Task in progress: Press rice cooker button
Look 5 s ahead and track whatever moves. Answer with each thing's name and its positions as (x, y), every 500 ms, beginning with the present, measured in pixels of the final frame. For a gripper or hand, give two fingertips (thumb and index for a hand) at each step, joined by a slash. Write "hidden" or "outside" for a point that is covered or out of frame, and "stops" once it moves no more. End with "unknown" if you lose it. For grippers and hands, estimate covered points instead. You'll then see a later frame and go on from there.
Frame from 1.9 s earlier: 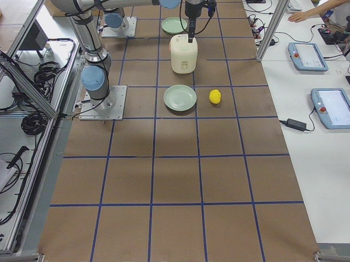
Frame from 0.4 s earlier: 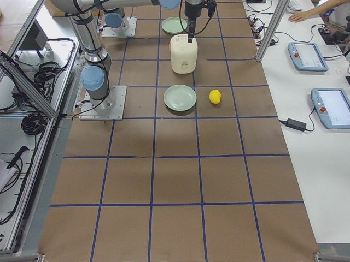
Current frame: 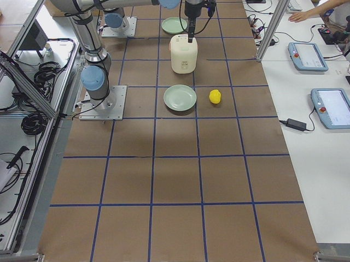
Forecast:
person's hand: (295, 22)/(288, 20) (295, 22)/(288, 20) (295, 22)/(288, 20) (295, 22)/(288, 20) (298, 22)/(291, 20) (303, 21)/(296, 20) stops
robot's right gripper: (191, 32)/(190, 42) (191, 32)/(191, 42) (191, 32)/(191, 41) (190, 35)/(190, 37) (187, 33)/(187, 33) (189, 34)/(189, 35) (189, 41)/(189, 41) (189, 44)/(189, 44) (189, 45)/(189, 45) stops

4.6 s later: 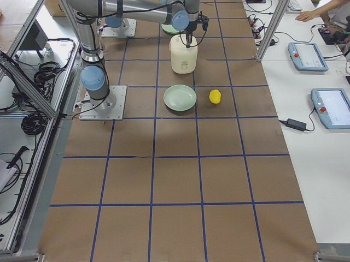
person's hand: (302, 22)/(296, 20) (302, 22)/(296, 20) (302, 22)/(296, 20) (302, 22)/(295, 20) (301, 22)/(294, 20) (299, 22)/(292, 21) (292, 23)/(285, 22) (288, 23)/(282, 22) (288, 22)/(283, 21) (289, 21)/(285, 20) (303, 19)/(299, 17)

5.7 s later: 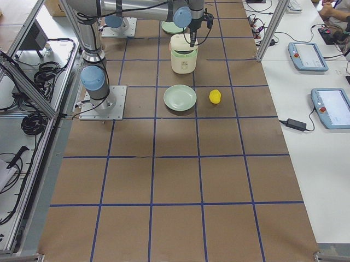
white rice cooker: (184, 53) (184, 50) (183, 47) (183, 44) stops
robot's right gripper: (192, 46)/(192, 47) (196, 39)/(196, 43) (196, 31)/(196, 36) (194, 28)/(195, 35) stops

